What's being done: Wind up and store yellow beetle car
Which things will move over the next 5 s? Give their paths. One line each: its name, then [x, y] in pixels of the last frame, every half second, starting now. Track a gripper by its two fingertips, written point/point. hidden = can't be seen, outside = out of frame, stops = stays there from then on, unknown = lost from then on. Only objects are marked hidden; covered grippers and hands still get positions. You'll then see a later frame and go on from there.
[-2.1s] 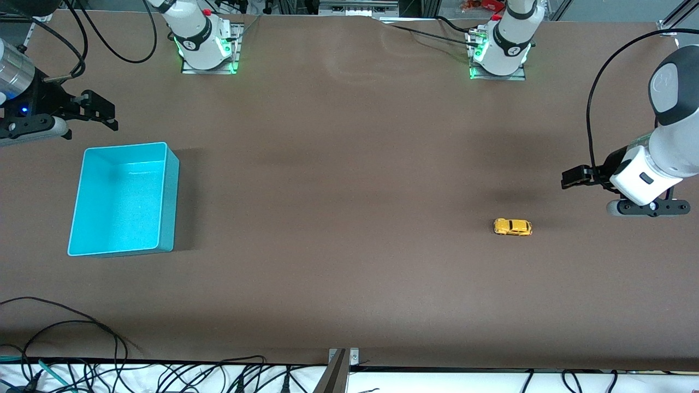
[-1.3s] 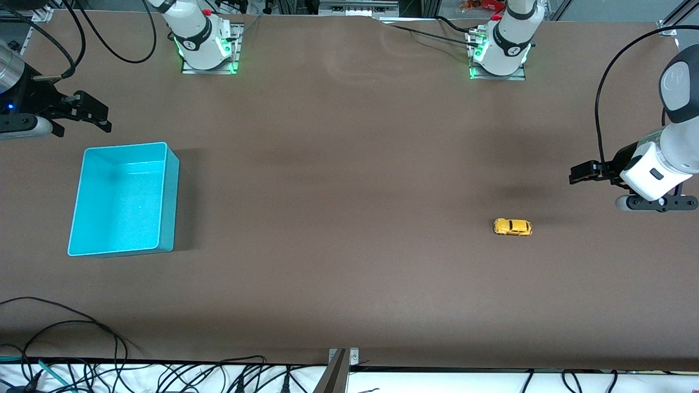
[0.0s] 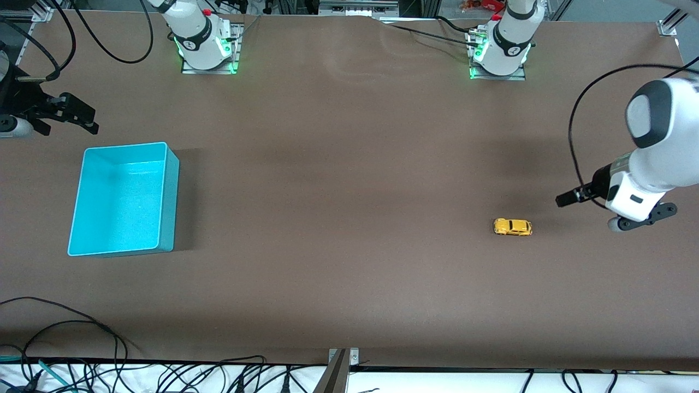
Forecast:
robot's left gripper: [559, 202]/[590, 191] [543, 215]/[565, 195] [551, 191]/[584, 187] [552, 187]/[586, 185] [551, 187]/[585, 186] [551, 187]/[584, 186] [550, 187]/[583, 186] [547, 193]/[580, 188] [542, 226]/[558, 202] [535, 240]/[538, 212] [519, 238]/[522, 210]

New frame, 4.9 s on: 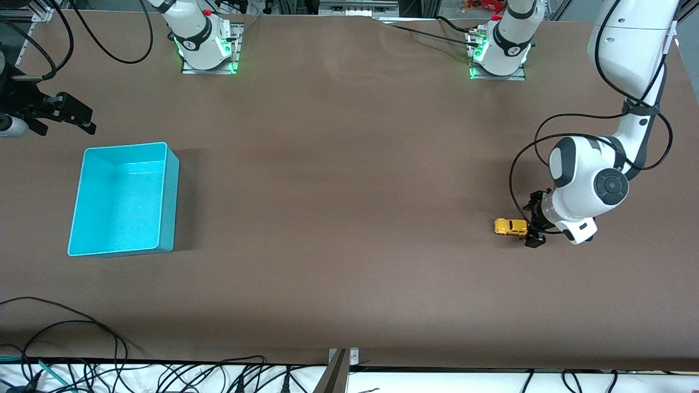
yellow toy car: [512, 227] [512, 227] [512, 227] [508, 229] [485, 225] [484, 222] [495, 222] [511, 223] [520, 224] [528, 224] [536, 225]
robot's left gripper: [522, 239]/[524, 211] [517, 238]/[519, 210] [514, 235]/[515, 216] [512, 235]/[512, 222] [484, 230]/[482, 216] [482, 228]/[482, 214] [495, 229]/[495, 215] [514, 230]/[513, 217] [524, 230]/[524, 217] [532, 231]/[532, 218] [540, 232]/[539, 219]

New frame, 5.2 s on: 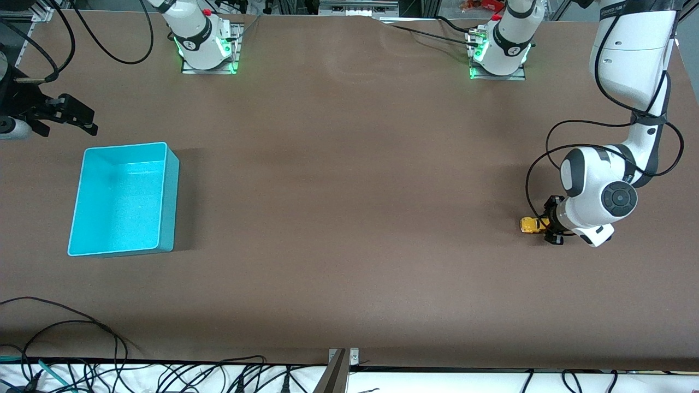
yellow toy car: [540, 225] [541, 225] [535, 226] [492, 224] [378, 220] [313, 217] [247, 214] [208, 212] stops
robot's left gripper: [541, 232]/[541, 219] [542, 232]/[541, 219] [544, 233]/[544, 218] [551, 243]/[550, 215] [554, 240]/[556, 210] [566, 238]/[573, 206] [567, 228]/[584, 199] [569, 205]/[598, 185] [548, 189]/[582, 174] [551, 186]/[588, 179] [558, 185]/[598, 183]
robot's right gripper: [50, 132]/[93, 131] [50, 132]/[94, 131] [50, 132]/[94, 131] [50, 133]/[94, 131] [51, 133]/[94, 131] [51, 133]/[94, 131] [51, 133]/[95, 131] [53, 133]/[97, 132] [87, 142]/[128, 138] [135, 189]/[169, 174] [159, 221]/[185, 196]

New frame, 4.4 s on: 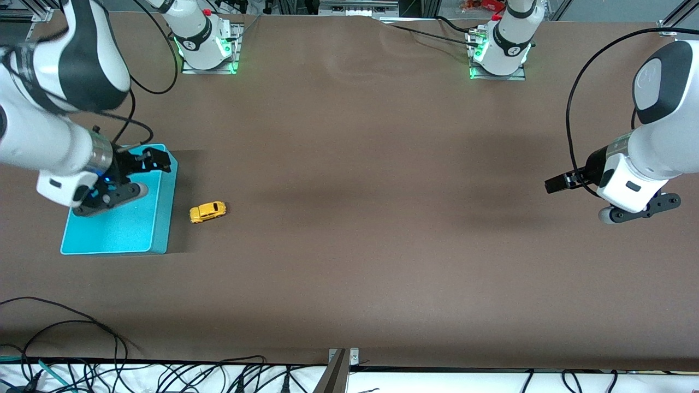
yellow toy car: [208, 212] [208, 212] [208, 212] [208, 212] [208, 212] [208, 212] [208, 212] [208, 212] [208, 214] [207, 218] [175, 203]
robot's left gripper: [549, 188]/[586, 178] [558, 185]/[597, 183] [570, 186]/[609, 184] [567, 185]/[607, 184] [563, 185]/[603, 184] stops
robot's right gripper: [130, 181]/[166, 168] [154, 216]/[181, 192] [177, 226]/[199, 200] [194, 224]/[211, 198] [205, 217]/[214, 190] [205, 221]/[207, 193] [209, 223]/[208, 196] [203, 225]/[202, 198] [206, 224]/[205, 202] [207, 225]/[206, 211] [192, 214]/[191, 200]

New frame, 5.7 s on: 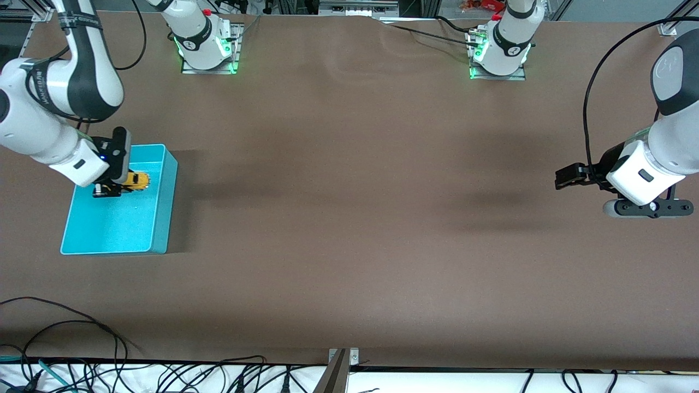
robot's right gripper: [128, 191]/[130, 175] [122, 182]/[123, 167] [133, 179]/[132, 165] [135, 176]/[133, 162] [134, 183]/[132, 160] [114, 191]/[115, 162] [112, 189]/[125, 160] [121, 170]/[150, 148] [110, 136]/[147, 124] [103, 130]/[147, 122] [85, 135]/[130, 128]

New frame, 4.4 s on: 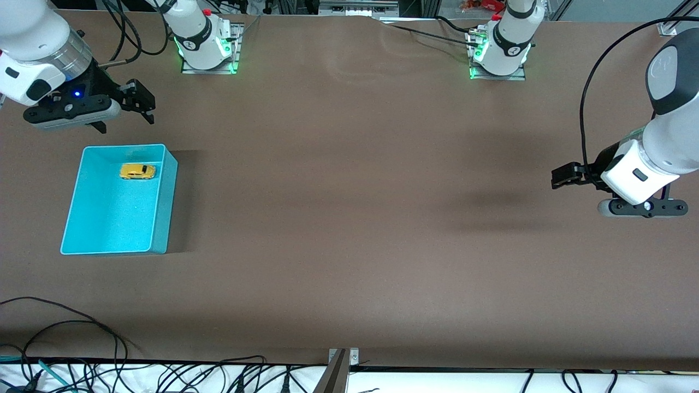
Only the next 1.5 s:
robot's right gripper: [105, 129]/[149, 120] [86, 134]/[131, 127] [80, 143]/[125, 138] [82, 150]/[126, 145]

